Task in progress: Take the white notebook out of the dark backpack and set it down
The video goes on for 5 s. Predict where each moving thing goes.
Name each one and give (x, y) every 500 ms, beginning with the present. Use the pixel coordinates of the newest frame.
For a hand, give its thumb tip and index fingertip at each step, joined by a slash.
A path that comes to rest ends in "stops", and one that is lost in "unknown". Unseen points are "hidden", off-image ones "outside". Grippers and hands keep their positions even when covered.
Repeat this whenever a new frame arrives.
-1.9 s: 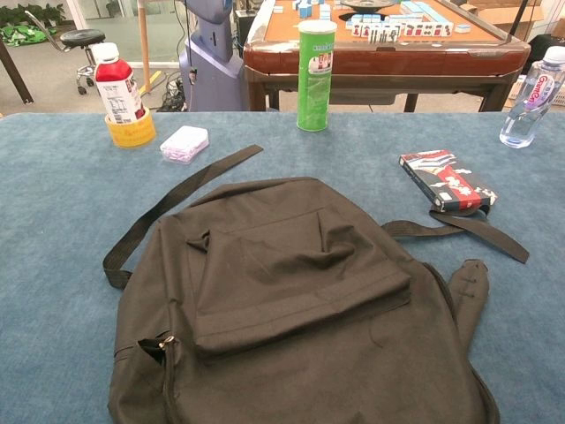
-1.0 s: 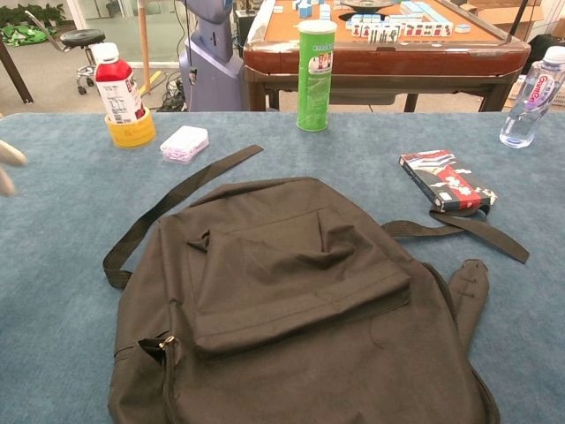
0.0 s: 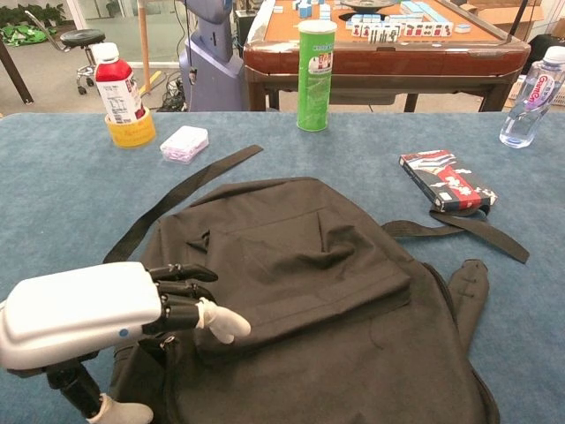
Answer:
dark backpack: (294, 318) (297, 319) (291, 317) (285, 311) (273, 272) (253, 277) (245, 287) stops
white notebook with yellow spine: hidden hidden hidden (282, 288) (273, 269) (265, 257) stops
left hand: (151, 413)/(248, 330) (195, 413)/(261, 373) (220, 381)/(251, 390) (222, 253)/(235, 263) (197, 140)/(211, 143) (165, 136)/(181, 135) (166, 149)/(182, 146) (170, 158)/(185, 156) (164, 156)/(179, 155) (162, 155)/(177, 155) (157, 156)/(172, 156)
right hand: outside outside outside outside (553, 270)/(541, 254) (445, 300)/(427, 282) (373, 317)/(358, 300) (346, 322)/(333, 307) (314, 334)/(296, 306) (302, 334)/(277, 292) (294, 325)/(266, 276)

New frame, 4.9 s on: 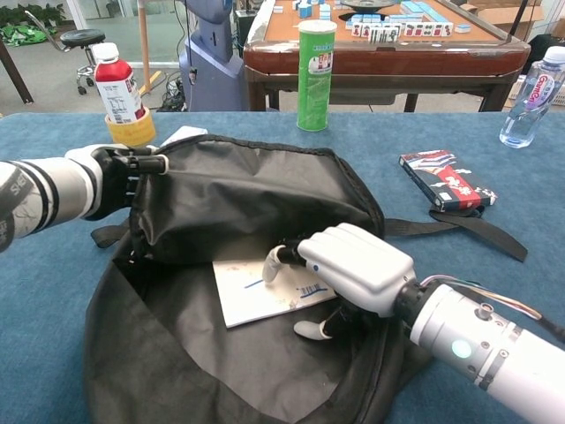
white notebook with yellow spine: (264, 255) (266, 252) (268, 244) (271, 232) (273, 222) (287, 200) (369, 99) (451, 65) (418, 95) (360, 136) (358, 215)
left hand: (159, 156)/(174, 155) (152, 155)/(167, 156) (144, 154)/(159, 158) (142, 154)/(157, 158) (141, 153)/(159, 157) (147, 169)/(169, 156) (154, 183)/(169, 169) (155, 171)/(174, 158) (141, 95)/(172, 116) (98, 15)/(147, 61) (98, 59)/(135, 102)
right hand: (295, 328)/(267, 280) (290, 314)/(259, 262) (282, 302)/(263, 266) (282, 268)/(279, 255) (284, 236)/(285, 229) (320, 177)/(321, 169) (430, 9)/(433, 0) outside (414, 37)/(418, 29) (359, 77)/(353, 71) (387, 76)/(377, 27)

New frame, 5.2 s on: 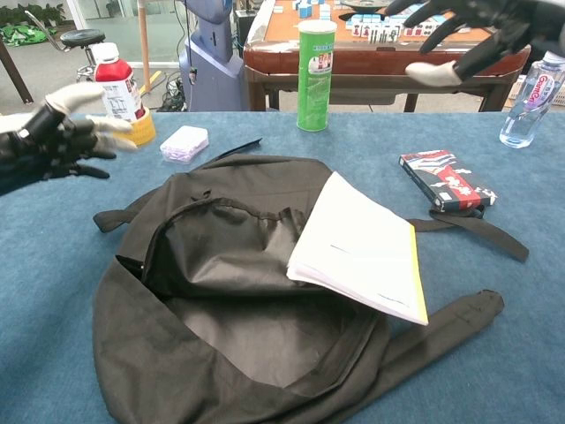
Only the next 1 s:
white notebook with yellow spine: (363, 250) (392, 273) (398, 277)
left hand: (103, 89)/(132, 128) (125, 131)/(157, 185) (61, 84)/(110, 147)
right hand: (408, 70)/(397, 0) (513, 57)/(533, 0) outside

